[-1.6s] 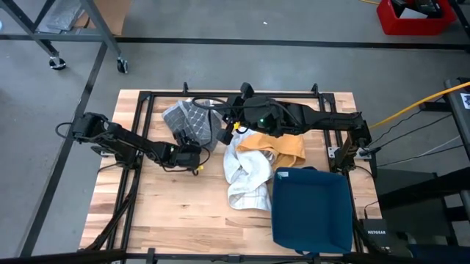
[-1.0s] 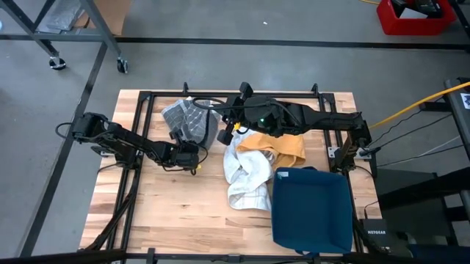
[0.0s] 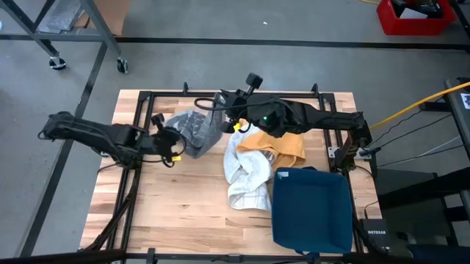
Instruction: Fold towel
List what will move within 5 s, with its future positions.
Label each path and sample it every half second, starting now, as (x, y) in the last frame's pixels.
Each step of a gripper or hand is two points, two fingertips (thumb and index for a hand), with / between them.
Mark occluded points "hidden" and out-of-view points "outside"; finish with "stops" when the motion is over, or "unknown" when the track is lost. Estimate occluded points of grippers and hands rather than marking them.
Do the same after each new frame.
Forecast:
gray checked towel: (196, 128) (196, 130) (195, 131) (196, 126) (200, 111) (203, 96) (191, 68) (189, 50) (185, 47) (176, 48) (180, 52)
robot's left gripper: (182, 132)/(182, 132) (179, 147)/(179, 147) (180, 150)/(180, 151) (180, 149)/(180, 149) (168, 111)/(168, 111) (149, 67)/(149, 67) (116, 26)/(116, 26) (103, 9)/(103, 9) outside outside outside
robot's right gripper: (220, 91)/(220, 91) (220, 92)/(220, 92) (220, 92)/(220, 92) (221, 92)/(222, 92) (226, 67)/(226, 66) (239, 28)/(239, 28) (249, 2)/(249, 1) outside outside outside outside

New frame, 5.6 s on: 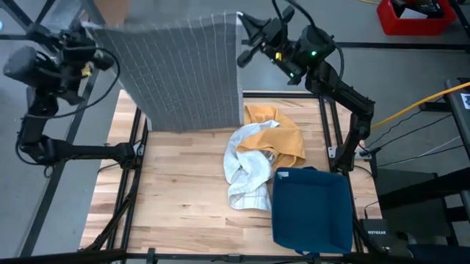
gray checked towel: (179, 72) (189, 97) (195, 116) (194, 128) (193, 139) (194, 151) (195, 164) (195, 177) (194, 181) (194, 175) (194, 161)
robot's left gripper: (87, 23)/(87, 23) (113, 62)/(113, 62) (135, 99)/(135, 99) (146, 128)/(146, 128) (148, 157)/(148, 157) (144, 180)/(144, 180) (142, 211)/(142, 211) (131, 251)/(131, 251) (123, 260)/(123, 260) (158, 214)/(158, 214) (160, 173)/(160, 173)
robot's right gripper: (239, 14)/(239, 13) (227, 56)/(227, 56) (224, 82)/(224, 82) (223, 114)/(223, 114) (226, 140)/(226, 140) (222, 173)/(222, 173) (226, 203)/(226, 203) (231, 238)/(231, 238) (223, 249)/(223, 249) (216, 219)/(216, 219) (217, 168)/(217, 168)

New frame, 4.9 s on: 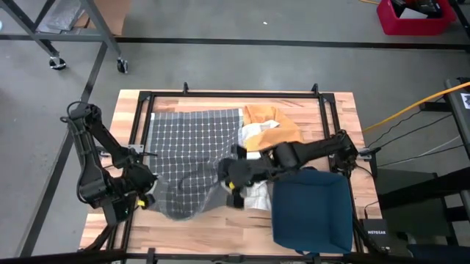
gray checked towel: (193, 163) (196, 155) (197, 149) (199, 141) (200, 129) (200, 113) (199, 115) (197, 120) (196, 125) (195, 128) (196, 130)
human hand on the right: outside outside outside outside (256, 253)/(262, 247) (261, 237)/(267, 231) (259, 235)/(263, 230) outside outside outside outside
robot's left gripper: (159, 177)/(159, 177) (171, 155)/(171, 155) (173, 131)/(173, 131) (167, 108)/(167, 108) (153, 89)/(153, 89) (140, 79)/(140, 79) (139, 79)/(139, 79) (142, 89)/(142, 89) (147, 106)/(147, 106) (154, 127)/(154, 127) (158, 137)/(158, 137)
robot's right gripper: (217, 179)/(217, 179) (223, 142)/(223, 142) (235, 115)/(235, 115) (233, 83)/(233, 83) (236, 59)/(236, 59) (238, 43)/(238, 43) (236, 57)/(236, 57) (242, 75)/(242, 75) (241, 99)/(241, 99) (241, 115)/(241, 115) (241, 128)/(241, 128)

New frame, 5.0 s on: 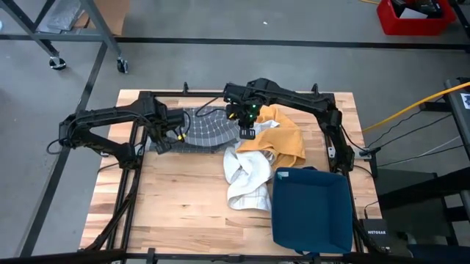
gray checked towel: (196, 130) (197, 130) (197, 130) (198, 130) (199, 130) (203, 126) (211, 125) stops
white towel: (248, 169) (248, 169) (248, 169) (248, 169) (251, 167) (263, 151) (273, 141) stops
orange towel: (275, 137) (275, 137) (275, 137) (276, 137) (279, 135) (288, 126) (298, 122) (299, 122) (299, 121) stops
robot's left gripper: (158, 137)/(158, 137) (158, 138)/(159, 139) (157, 130)/(160, 136) (165, 128)/(169, 133) (165, 128)/(168, 133) (165, 128)/(168, 133) (165, 128)/(168, 133) (165, 126)/(168, 131) (166, 126)/(169, 131) (169, 125)/(173, 130) (172, 129)/(176, 134)
robot's right gripper: (241, 128)/(241, 128) (240, 131)/(240, 128) (241, 140)/(242, 135) (247, 162)/(247, 159) (257, 159)/(257, 158) (272, 141)/(272, 141) (288, 130)/(288, 129) (289, 122)/(289, 122) (282, 116)/(282, 116) (248, 117)/(248, 116) (245, 119)/(245, 119)

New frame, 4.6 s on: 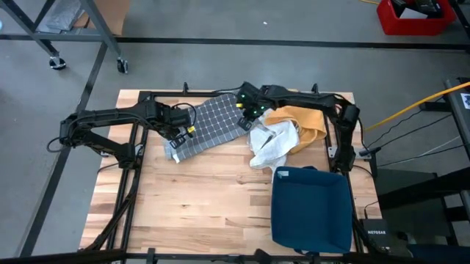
robot's left gripper: (169, 125)/(173, 130) (171, 131)/(175, 135) (170, 134)/(175, 136) (164, 123)/(170, 123) (162, 120)/(167, 119) (159, 122)/(164, 121) (163, 121)/(168, 120) (163, 121)/(168, 121) (161, 121)/(166, 120) (160, 119)/(166, 118) (165, 118)/(165, 118)
robot's right gripper: (245, 117)/(245, 117) (245, 121)/(245, 121) (245, 124)/(245, 124) (245, 129)/(245, 129) stops

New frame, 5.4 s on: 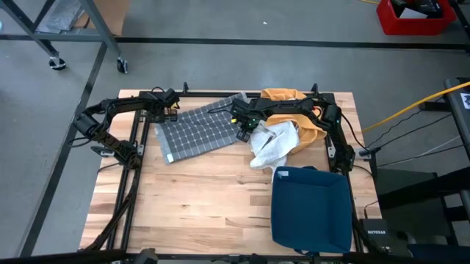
gray checked towel: (202, 128) (202, 128) (202, 127) (202, 127) (202, 127) (203, 127) (204, 127) (205, 132) (204, 138) (204, 141) (203, 143)
robot's left gripper: (156, 119)/(156, 119) (153, 119)/(156, 119) (153, 117)/(158, 118) (159, 115)/(162, 115) (159, 133)/(160, 133) (159, 140)/(160, 140) (163, 149)/(163, 149) (170, 163)/(170, 163) (186, 191)/(186, 191) (197, 173)/(197, 173) (179, 166)/(179, 166)
robot's right gripper: (246, 131)/(246, 131) (245, 131)/(245, 131) (245, 131)/(245, 130) (240, 132)/(243, 126) (233, 129)/(236, 125) (224, 123)/(228, 119) (223, 125)/(226, 121) (220, 133)/(223, 129) (218, 138)/(221, 134) (215, 144)/(218, 139) (226, 141)/(229, 136)

